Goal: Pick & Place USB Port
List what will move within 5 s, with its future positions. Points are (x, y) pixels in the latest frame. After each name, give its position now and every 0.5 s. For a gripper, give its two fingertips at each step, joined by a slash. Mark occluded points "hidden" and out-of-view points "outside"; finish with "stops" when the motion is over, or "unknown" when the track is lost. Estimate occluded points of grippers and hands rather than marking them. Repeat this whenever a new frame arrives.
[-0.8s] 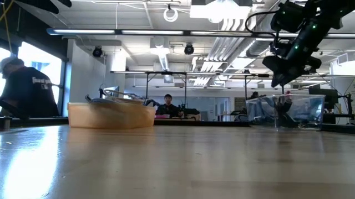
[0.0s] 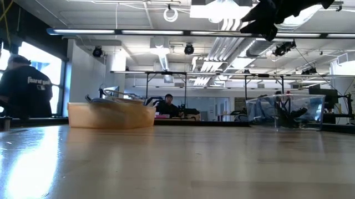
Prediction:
robot's left gripper: outside outside outside outside (26, 25)/(3, 21) (34, 34)/(15, 32) (33, 35)/(14, 33) (35, 36)/(16, 34) (54, 42)/(42, 42) (55, 40)/(43, 40) (67, 43)/(55, 42)
robot's right gripper: (241, 22)/(240, 32) outside/(255, 1) outside/(268, 10) (291, 14)/(274, 26) (284, 24)/(270, 35) (291, 33)/(275, 43) (295, 29)/(277, 39) (309, 17)/(289, 28) (295, 28)/(281, 38) (291, 30)/(278, 39) (288, 31)/(277, 41)

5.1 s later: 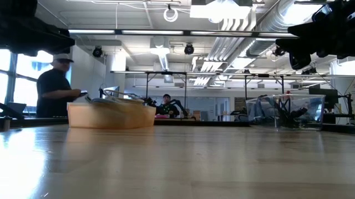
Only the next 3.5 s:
robot's left gripper: (71, 46)/(60, 45) (76, 45)/(67, 44) (82, 46)/(74, 45) (77, 50)/(76, 50) stops
robot's right gripper: (288, 31)/(277, 42) (286, 35)/(276, 45) (277, 45)/(272, 52) (275, 47)/(275, 48) stops

